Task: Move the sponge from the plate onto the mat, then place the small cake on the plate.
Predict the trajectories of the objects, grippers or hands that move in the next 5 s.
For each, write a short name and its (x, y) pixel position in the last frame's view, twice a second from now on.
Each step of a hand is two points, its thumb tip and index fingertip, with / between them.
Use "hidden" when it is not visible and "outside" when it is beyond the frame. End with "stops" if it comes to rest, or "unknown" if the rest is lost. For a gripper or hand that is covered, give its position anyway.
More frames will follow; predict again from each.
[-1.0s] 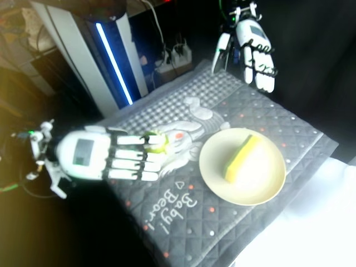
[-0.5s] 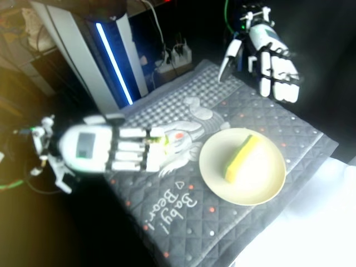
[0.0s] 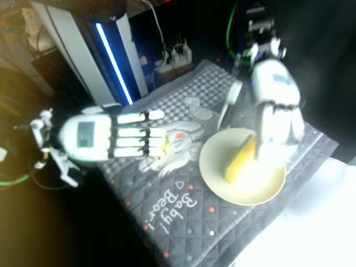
yellow sponge: (243, 159) (237, 162) (230, 140) (222, 118) (215, 97) (213, 97) stops
left robot hand: (121, 106)/(163, 114) (123, 107)/(165, 115) (127, 109)/(168, 118) (131, 111)/(170, 120) (134, 113)/(173, 122) (138, 121)/(171, 129) (143, 129)/(170, 135) (159, 126)/(182, 129) (237, 117)/(255, 116) (240, 144)/(266, 147) (218, 122)/(264, 124)
right robot hand: (219, 129)/(260, 159) (238, 145)/(256, 170) (231, 124)/(247, 151) (224, 103)/(237, 132) (217, 82)/(228, 113) (216, 80)/(240, 106) (214, 79)/(252, 98) (211, 77)/(254, 96) (211, 75)/(254, 93) (211, 77)/(252, 95) (215, 73)/(258, 90)

